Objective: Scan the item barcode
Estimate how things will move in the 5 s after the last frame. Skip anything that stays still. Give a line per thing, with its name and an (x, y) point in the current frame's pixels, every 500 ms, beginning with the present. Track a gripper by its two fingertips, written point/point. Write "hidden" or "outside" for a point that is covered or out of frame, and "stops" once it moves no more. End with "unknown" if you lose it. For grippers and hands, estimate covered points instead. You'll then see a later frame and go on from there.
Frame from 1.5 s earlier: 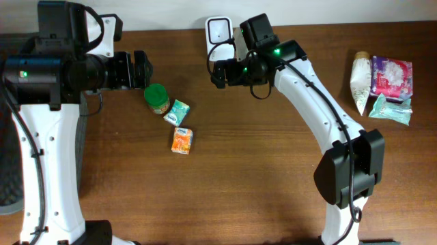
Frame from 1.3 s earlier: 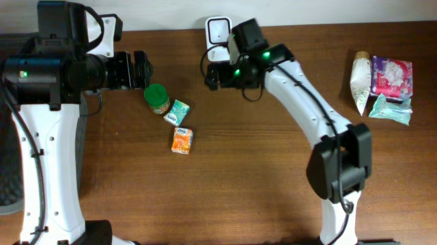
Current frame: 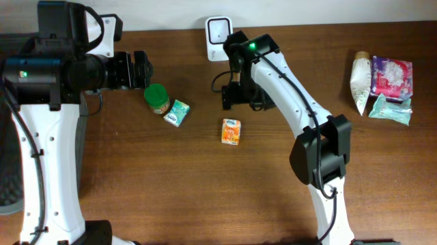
orange tissue pack: (231, 131) (232, 129) (233, 127) (234, 126) (235, 127) (235, 114) (233, 79) (238, 71) hidden (356, 71) (364, 87)
robot's right gripper: (229, 111)/(260, 109) (217, 133)/(228, 132) (221, 114)/(221, 114) (252, 126)/(263, 129) (248, 120)/(266, 118) (238, 128)/(239, 128) (237, 74)/(237, 74) (243, 65)/(243, 65) (232, 23)/(232, 23) (349, 53)/(349, 53) (368, 90)/(382, 92)

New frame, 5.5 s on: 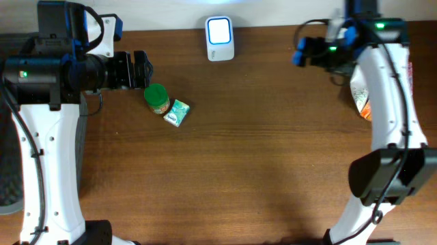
teal tissue pack: (177, 113) (177, 113) (177, 114) (177, 118) (177, 122) (186, 123) (207, 120) (229, 116) (229, 114) (228, 113) (221, 109)
robot's right gripper: (295, 59)/(326, 66) (191, 89)/(210, 93) (181, 116)/(185, 118) (216, 105)/(220, 106) (175, 117)/(188, 118) (230, 116)/(234, 116) (208, 114)/(221, 111) (226, 116)/(226, 116) (227, 116)/(229, 116) (217, 116)/(231, 113) (215, 102)/(216, 102)

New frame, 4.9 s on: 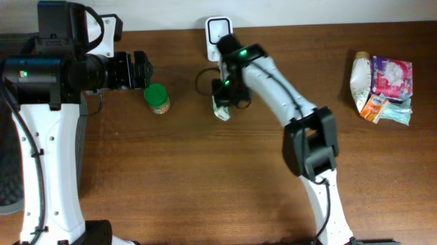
teal tissue pack: (221, 108) (220, 113) (220, 118) (229, 102) (239, 85) (239, 88) hidden (337, 66) (376, 91) stops
robot's right gripper: (218, 105)/(218, 105) (244, 111)/(257, 115) (213, 115)/(225, 113) (221, 101)/(221, 101) (241, 81)/(241, 81) (247, 67)/(247, 67) (230, 23)/(230, 23) (340, 61)/(340, 61) (331, 73)/(359, 84) (228, 65)/(254, 63) (235, 70)/(265, 71)

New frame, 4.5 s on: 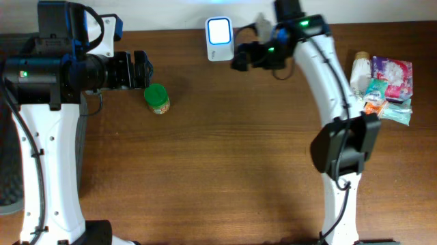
jar with green lid: (157, 99) (157, 99) (157, 99) (157, 99) (162, 100) (176, 104) (194, 107) (212, 110) stops
robot's left gripper: (110, 71)/(150, 68) (110, 71)/(150, 68) (130, 71)/(168, 70) (136, 85)/(170, 83) (149, 100)/(173, 97) (188, 109)/(211, 109) (160, 64)/(196, 59) (111, 79)/(146, 73) (101, 84)/(136, 77) stops
robot's right gripper: (228, 65)/(254, 63) (235, 70)/(265, 71) (250, 67)/(280, 70) (250, 67)/(280, 70) (250, 67)/(280, 70) (250, 67)/(280, 70) (250, 67)/(280, 70) (250, 67)/(280, 70) (235, 74)/(262, 81) (214, 89)/(243, 89) (199, 89)/(228, 103)

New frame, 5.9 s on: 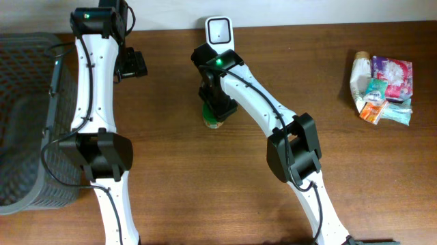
jar with green lid: (214, 114) (227, 110) (227, 110) (227, 110) (227, 110) (227, 110) (223, 101) (218, 92) (222, 71) (227, 53) hidden
robot's right gripper: (209, 106)/(219, 120) (213, 111)/(236, 107) (209, 99)/(240, 97) (211, 97)/(243, 96) (216, 106)/(246, 110) (213, 114)/(242, 108) (217, 114)/(237, 111) (211, 97)/(230, 97) (224, 41)/(231, 62) (218, 40)/(232, 53) (214, 7)/(233, 12)

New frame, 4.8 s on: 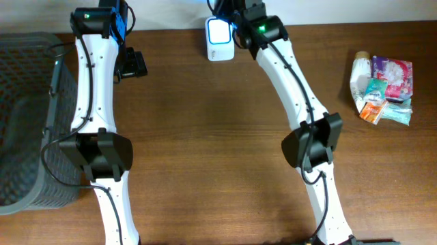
jar with green lid: hidden hidden (289, 72) (293, 71) (293, 76) (289, 81) (283, 86) (277, 88) (268, 77) (268, 76) hidden
robot's right gripper: outside/(237, 7) (221, 11)/(239, 16) (276, 64)/(298, 71) (293, 46)/(319, 62) (294, 50)/(314, 69) (295, 61)/(309, 69) (268, 80)/(288, 83) (265, 93)/(292, 94) (257, 66)/(285, 60) (260, 83)/(276, 78) (223, 22)/(239, 20)

